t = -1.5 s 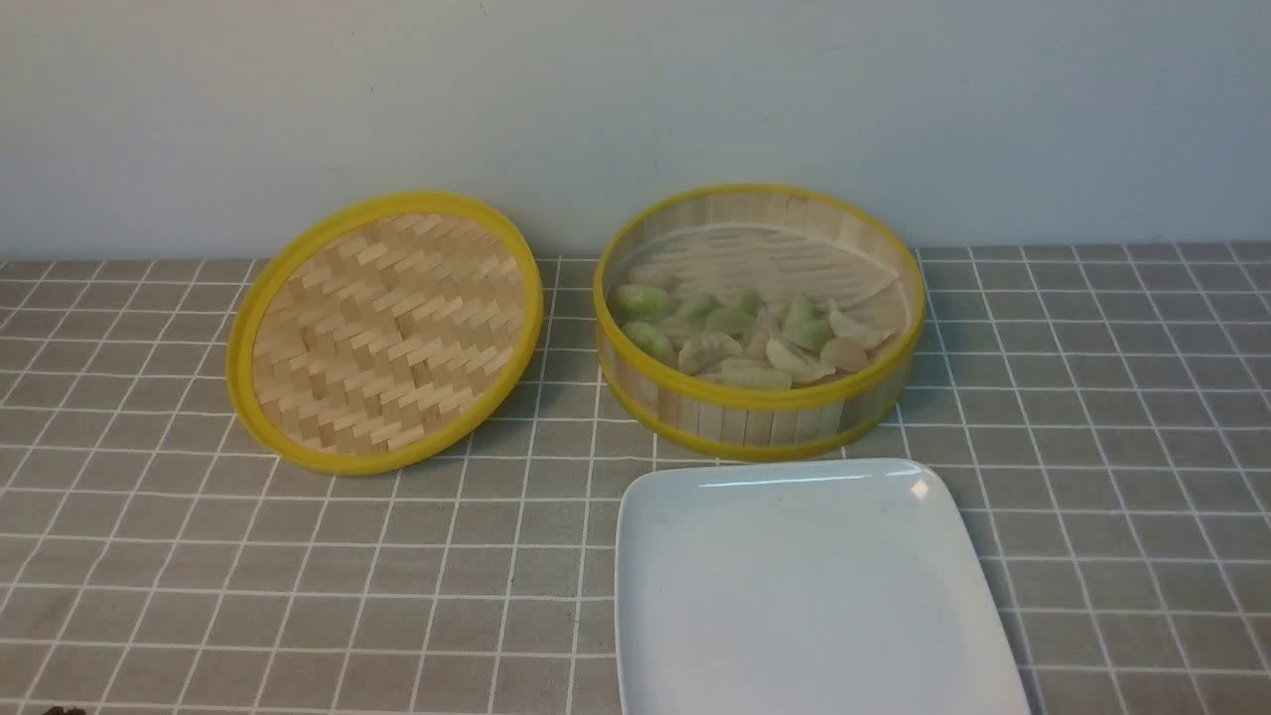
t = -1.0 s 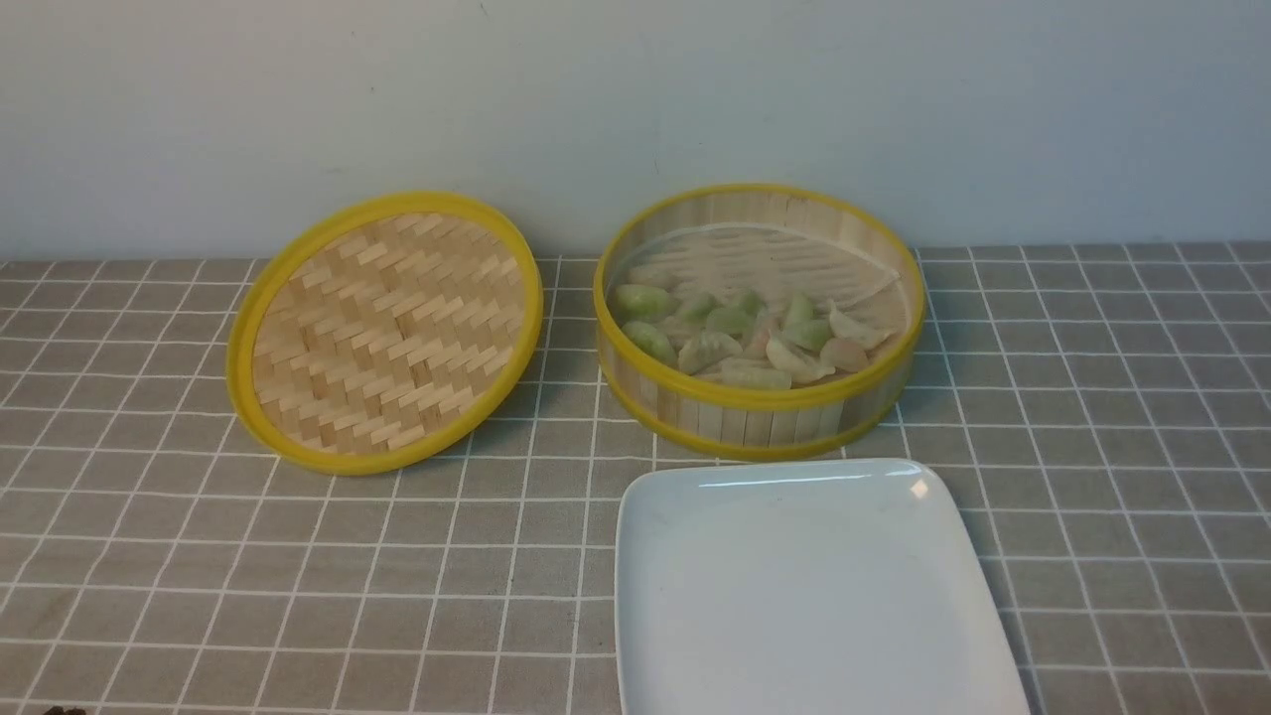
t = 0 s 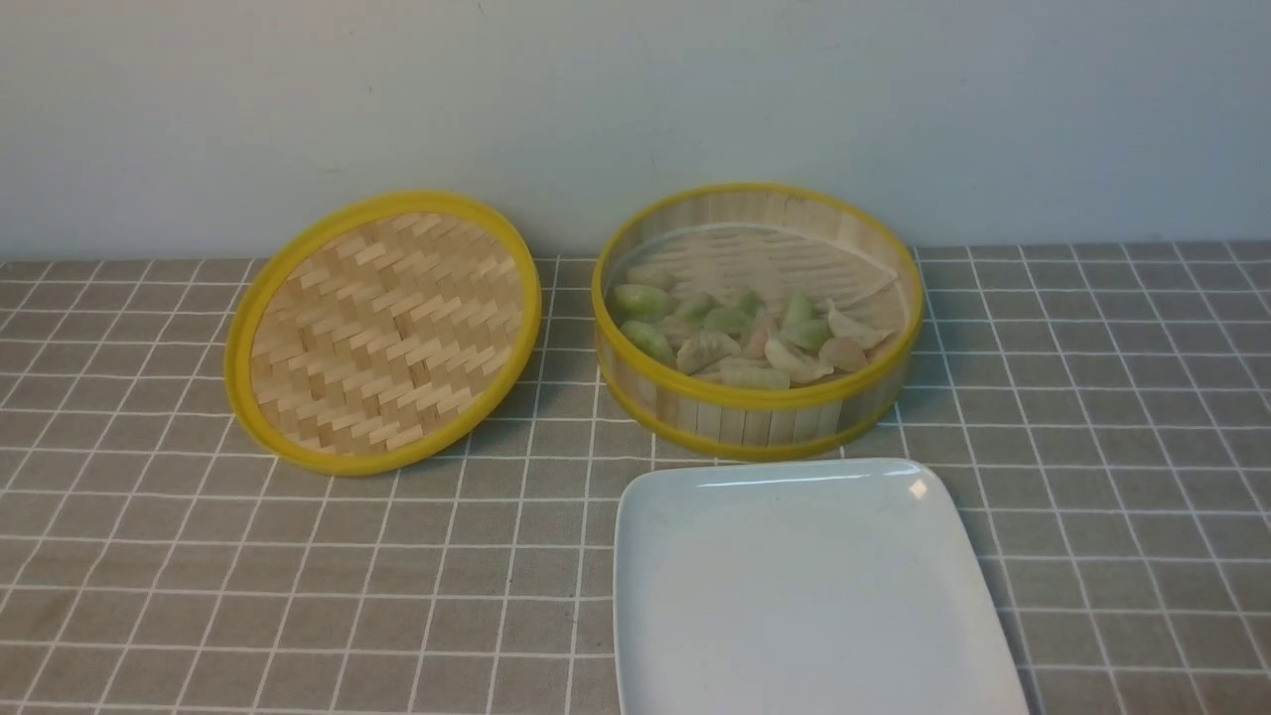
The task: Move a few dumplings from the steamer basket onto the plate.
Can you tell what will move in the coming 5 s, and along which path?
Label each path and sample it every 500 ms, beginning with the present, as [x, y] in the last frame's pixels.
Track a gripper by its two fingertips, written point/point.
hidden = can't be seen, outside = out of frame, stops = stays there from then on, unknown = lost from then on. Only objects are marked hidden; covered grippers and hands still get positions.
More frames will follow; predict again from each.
pale white dumpling: [709, 352] [709, 352] [709, 352] [709, 352] [709, 352] [709, 352] [712, 293] [735, 222] [761, 345] [755, 575] [751, 608]
robot's left gripper: outside outside [344, 461]/[344, 461] [627, 368]/[627, 368] [684, 310]/[685, 310] [699, 328]/[729, 348] [700, 339]/[715, 350] [719, 155]/[739, 167] [784, 394]/[807, 408] [747, 532]/[777, 564] [752, 376]/[761, 384]
robot's right gripper: outside outside outside outside outside outside outside outside outside outside [1233, 290]/[1234, 290]

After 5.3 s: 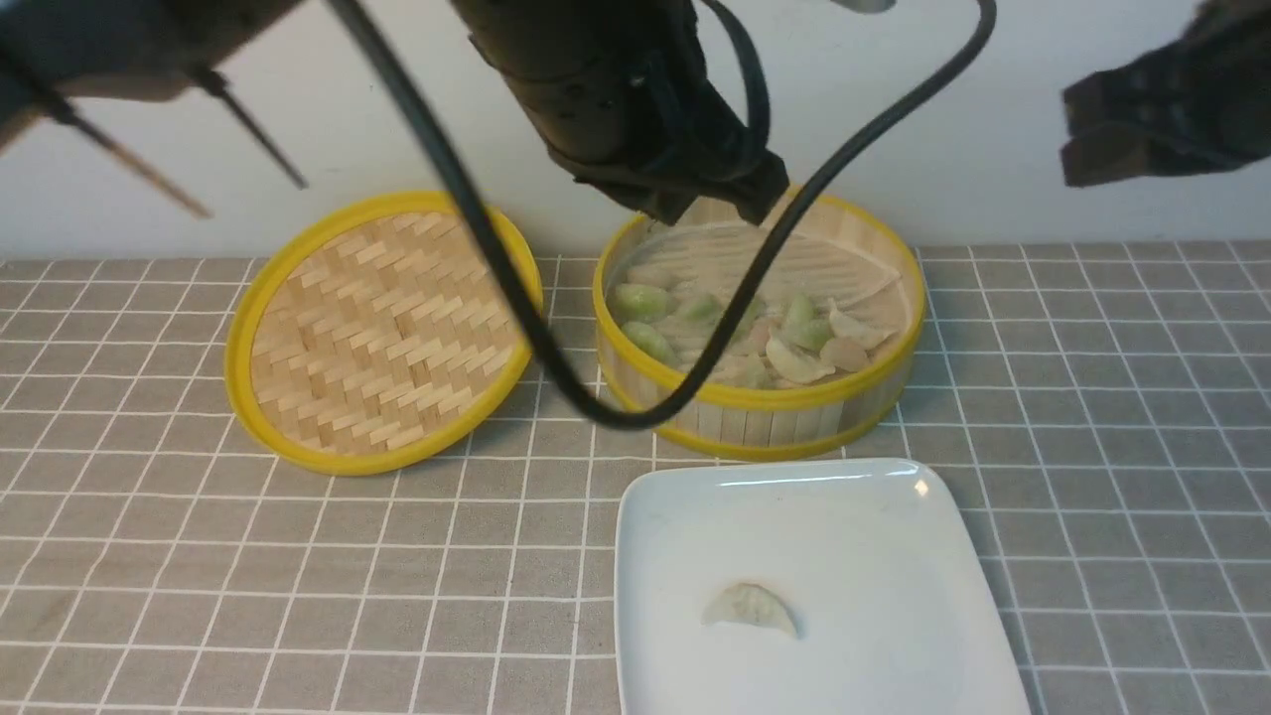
pale white dumpling: [856, 326] [856, 326] [864, 319] [872, 345] [882, 500] [863, 576] [824, 600] [808, 610] stops
robot's left gripper: [674, 202]/[674, 202] [546, 478]/[546, 478] [520, 473]/[520, 473] [512, 467]/[512, 467] [521, 469]/[521, 469] [539, 447]/[539, 447] [529, 461]/[529, 461] [551, 463]/[551, 463] [595, 440]/[595, 440] [453, 367]/[453, 367] [213, 393]/[213, 393]
robot's right gripper: [1074, 167]/[1075, 167] [853, 234]/[889, 223] [825, 309]/[871, 297] [842, 261]/[859, 256] [859, 321]/[878, 317] [799, 545]/[835, 533] [809, 394]/[831, 387] outside outside outside outside

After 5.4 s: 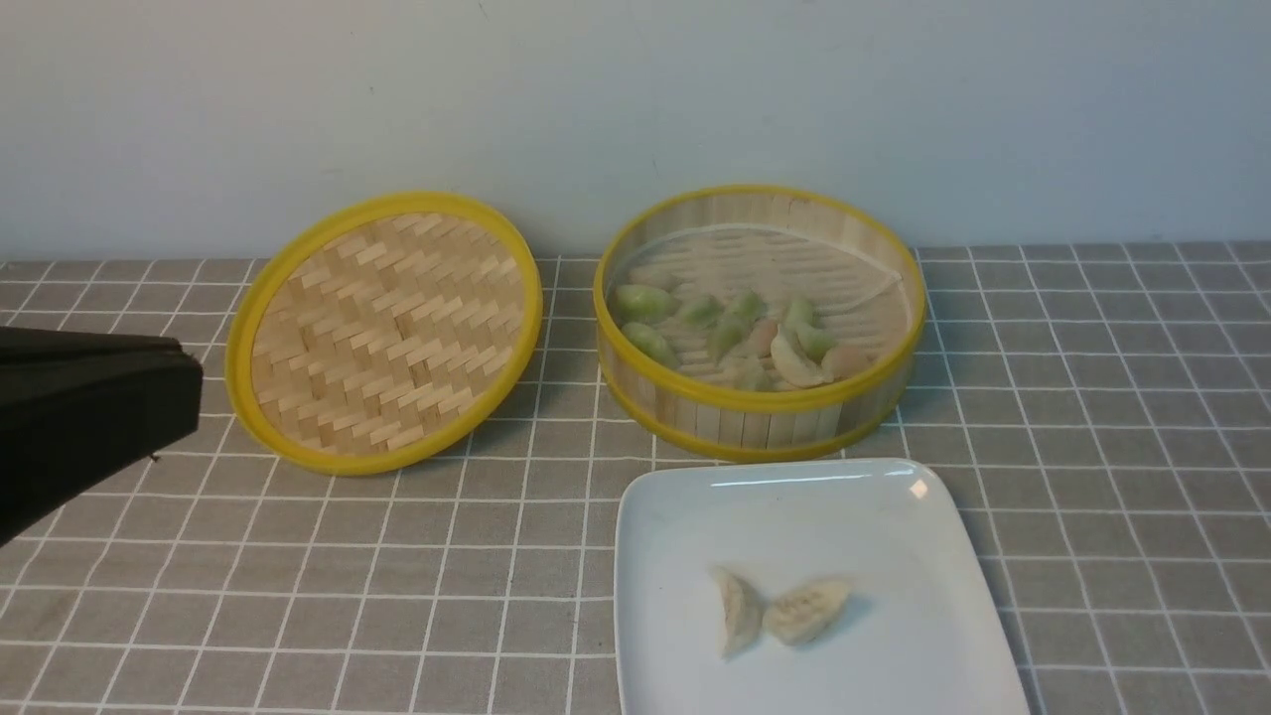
robot's left gripper: [187, 383]/[187, 383] [49, 439]/[49, 439] outside outside stops

